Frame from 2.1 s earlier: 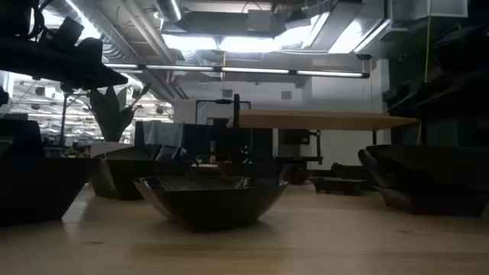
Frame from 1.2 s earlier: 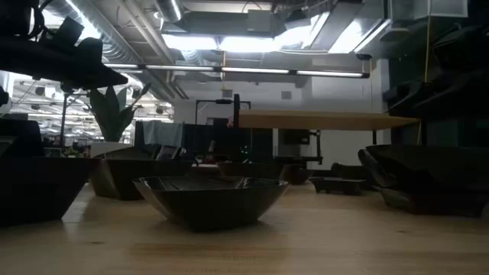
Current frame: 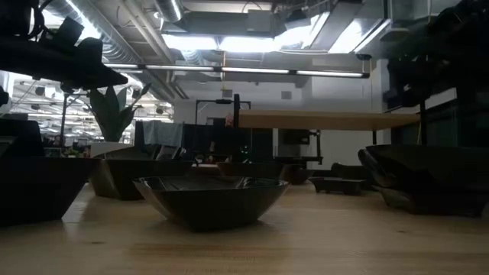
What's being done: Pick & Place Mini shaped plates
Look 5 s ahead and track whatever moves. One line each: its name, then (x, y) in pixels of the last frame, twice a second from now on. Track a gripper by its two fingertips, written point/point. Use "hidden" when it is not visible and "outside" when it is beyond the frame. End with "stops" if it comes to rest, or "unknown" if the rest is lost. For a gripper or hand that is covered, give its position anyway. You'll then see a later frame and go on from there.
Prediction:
robot's right gripper: (415, 53)/(391, 71) (387, 50)/(374, 65) (363, 51)/(356, 59) (349, 56)/(345, 59) (371, 71)/(370, 72) (412, 66)/(410, 68) (469, 89)/(466, 99) outside outside outside outside

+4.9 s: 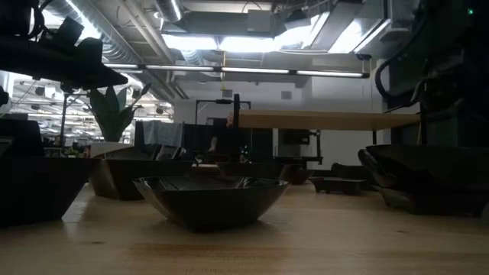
small black rectangular plate: hidden hidden hidden hidden hidden hidden (410, 106) (371, 66) (345, 50) (348, 57) (360, 68)
robot's right gripper: outside outside outside outside outside (447, 142)/(447, 143) (402, 89)/(402, 90) (369, 53)/(369, 53) (342, 42)/(342, 42) (347, 55)/(347, 55) (351, 67)/(352, 67)

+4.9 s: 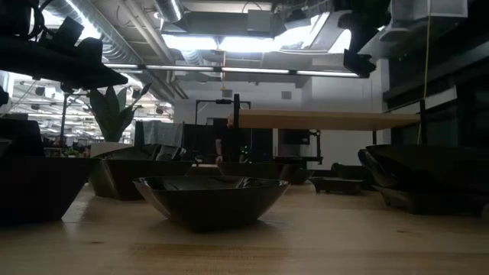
small black rectangular plate: (359, 63) (363, 85) (368, 102) (370, 103) (369, 104) (368, 108) stops
robot's right gripper: (353, 63)/(353, 63) (346, 88)/(346, 88) (362, 103)/(362, 103) (362, 104)/(362, 104) (361, 104)/(361, 104) (363, 114)/(363, 114) (363, 115)/(363, 114) (352, 104)/(352, 104) (341, 96)/(341, 97) (334, 80)/(334, 80) (313, 88)/(313, 89)

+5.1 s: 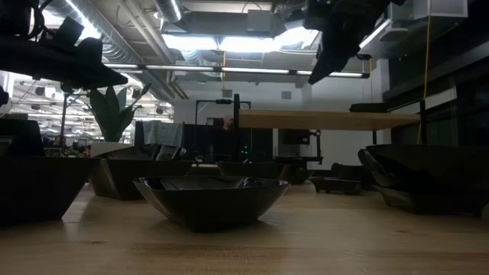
small black rectangular plate: (362, 176) (362, 176) (362, 176) (362, 176) (362, 176) (362, 176) (362, 176) (367, 176) (372, 176) (369, 140) (334, 82)
robot's right gripper: (308, 88)/(308, 88) (322, 99)/(321, 100) (347, 140)/(347, 141) (369, 147)/(364, 148) (403, 149)/(388, 146) (405, 176)/(389, 170) (390, 183)/(379, 177) (383, 180)/(382, 180) (385, 180)/(385, 180) (370, 126)/(370, 126) (327, 62)/(327, 62)

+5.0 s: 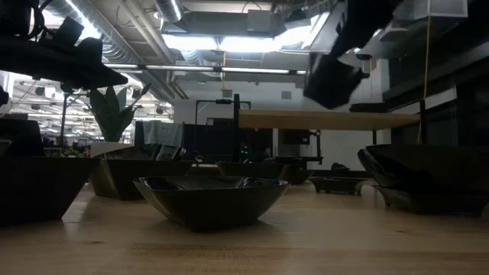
small black rectangular plate: (334, 82) (334, 52) (357, 54) (368, 65) (371, 75) (370, 87) (369, 100) (367, 105) (366, 109) stops
robot's right gripper: (327, 62)/(327, 62) (328, 35)/(328, 35) (359, 51)/(359, 51) (367, 63)/(367, 63) (367, 77)/(367, 77) (366, 93)/(366, 93) (364, 100)/(364, 100) (362, 101)/(362, 100) (361, 101)/(361, 99) (343, 92)/(344, 94) (336, 71)/(337, 75)

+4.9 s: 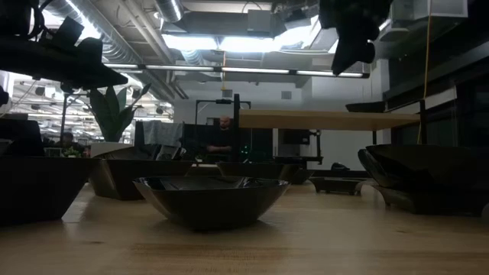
robot's right gripper: (334, 75)/(335, 79) (347, 50)/(346, 57) (358, 46)/(356, 53) (390, 43)/(383, 53) outside/(487, 23) outside outside outside outside outside outside

